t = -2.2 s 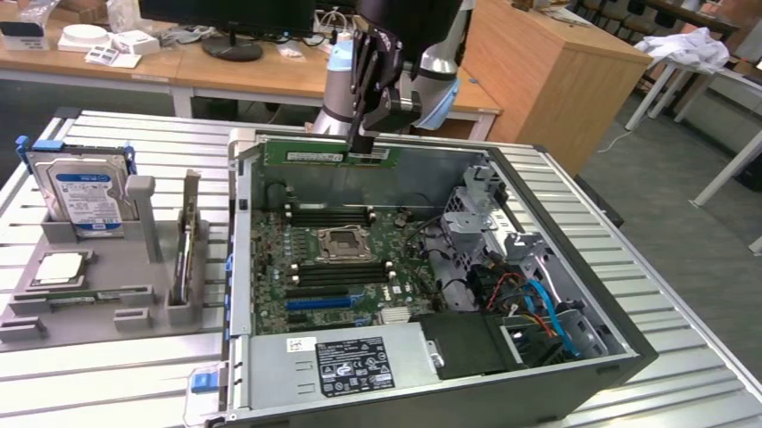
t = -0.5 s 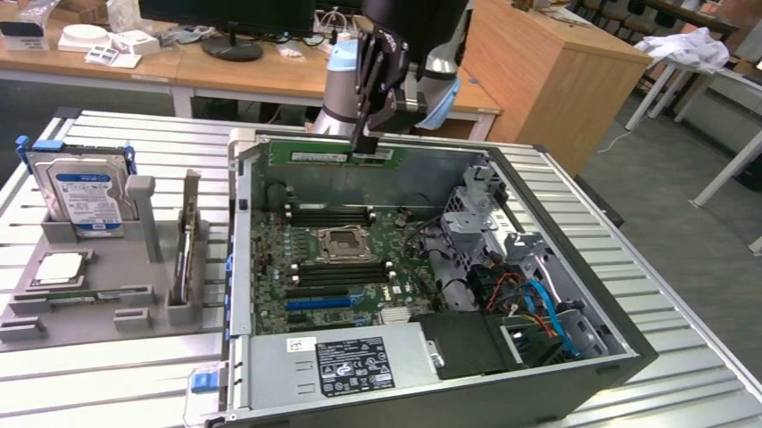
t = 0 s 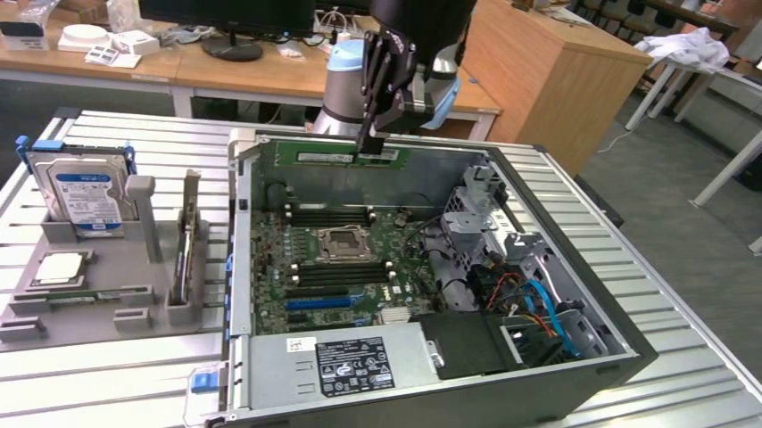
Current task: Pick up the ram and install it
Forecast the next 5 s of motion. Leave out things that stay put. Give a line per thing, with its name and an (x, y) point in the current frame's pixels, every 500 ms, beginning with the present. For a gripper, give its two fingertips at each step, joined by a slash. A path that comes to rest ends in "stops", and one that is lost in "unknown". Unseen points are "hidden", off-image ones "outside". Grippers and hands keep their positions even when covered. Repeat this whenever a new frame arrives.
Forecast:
green RAM stick: (342, 156) (347, 156) (351, 156) (354, 157) (356, 157) (357, 157) (356, 154) (355, 152) (355, 149) stops
black robot gripper: (370, 155)/(371, 150) (375, 155)/(377, 150) (380, 155)/(381, 150) (382, 155)/(384, 151) (384, 156)/(385, 151) (386, 156)/(387, 151) (384, 153)/(386, 148) (383, 151)/(384, 146) (382, 147)/(383, 143) stops

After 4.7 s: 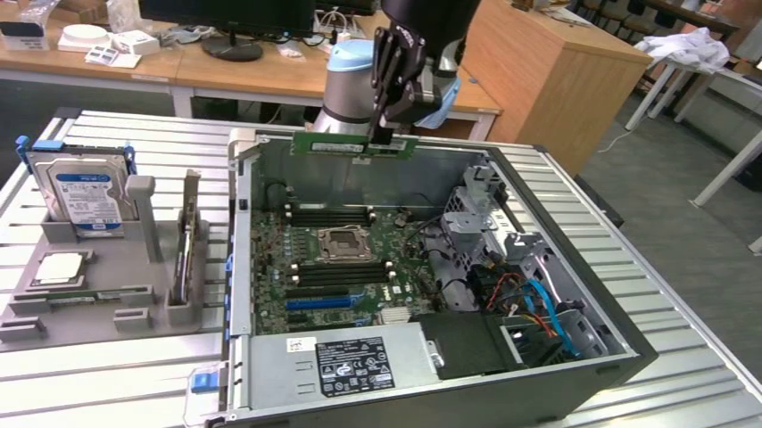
green RAM stick: (354, 145) (353, 144) (352, 141) (352, 140) (353, 139) (354, 139) (359, 140) (364, 141) stops

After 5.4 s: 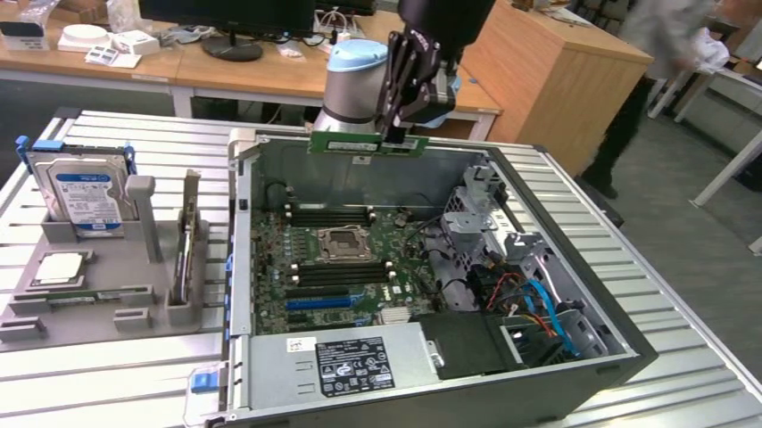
green RAM stick: (368, 144) (366, 146) (365, 149) (363, 154) (362, 158) (362, 162) (361, 166) (361, 169) (361, 173) (361, 176) (359, 181)
black robot gripper: (394, 144)/(395, 139) (393, 146)/(395, 141) (392, 149)/(394, 144) (391, 154)/(392, 149) (389, 157)/(391, 152) (388, 161)/(390, 156) (388, 165)/(389, 160) (387, 168)/(388, 163) (386, 171)/(387, 167) (385, 175)/(386, 170) (384, 179)/(385, 175)

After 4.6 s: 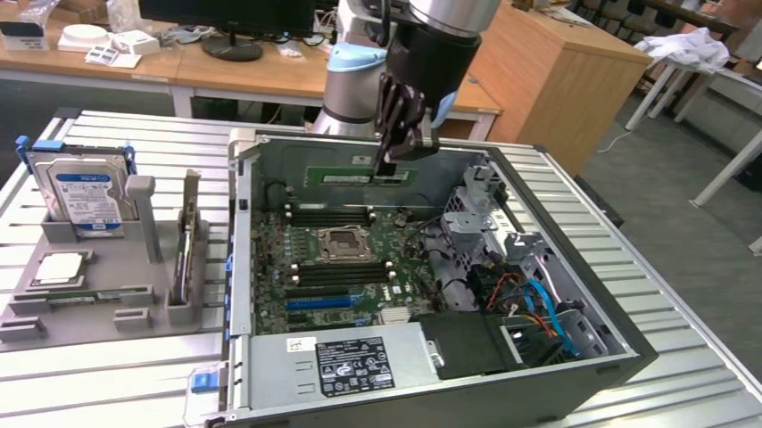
green RAM stick: (361, 177) (359, 181) (357, 186) (356, 190) (355, 194) (353, 199) (352, 202) (351, 203) stops
black robot gripper: (385, 176)/(386, 171) (384, 180)/(385, 175) (382, 185)/(384, 180) (381, 189)/(382, 184) (380, 193)/(381, 189) (378, 198)/(380, 193) (377, 201)/(379, 196) (377, 202)/(379, 197) stops

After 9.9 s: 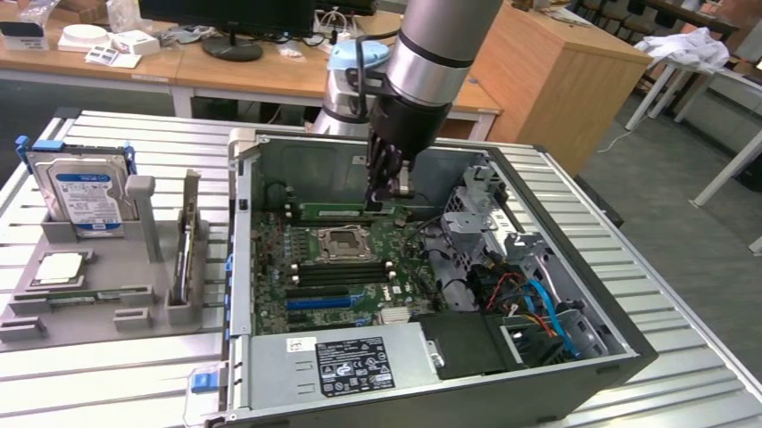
green RAM stick: (348, 212) (352, 212) (354, 213) (355, 213) (355, 214) (354, 217) (354, 219) (353, 222) (352, 225) (352, 228) (352, 232)
black robot gripper: (373, 210)/(374, 206) (376, 211)/(377, 207) (378, 212)/(379, 207) (379, 213)/(380, 208) (377, 214)/(379, 209) (377, 216)/(378, 211) (376, 219)/(377, 214) (375, 222)/(377, 217) (375, 225)/(376, 220) (374, 227)/(375, 222) (373, 231)/(374, 226)

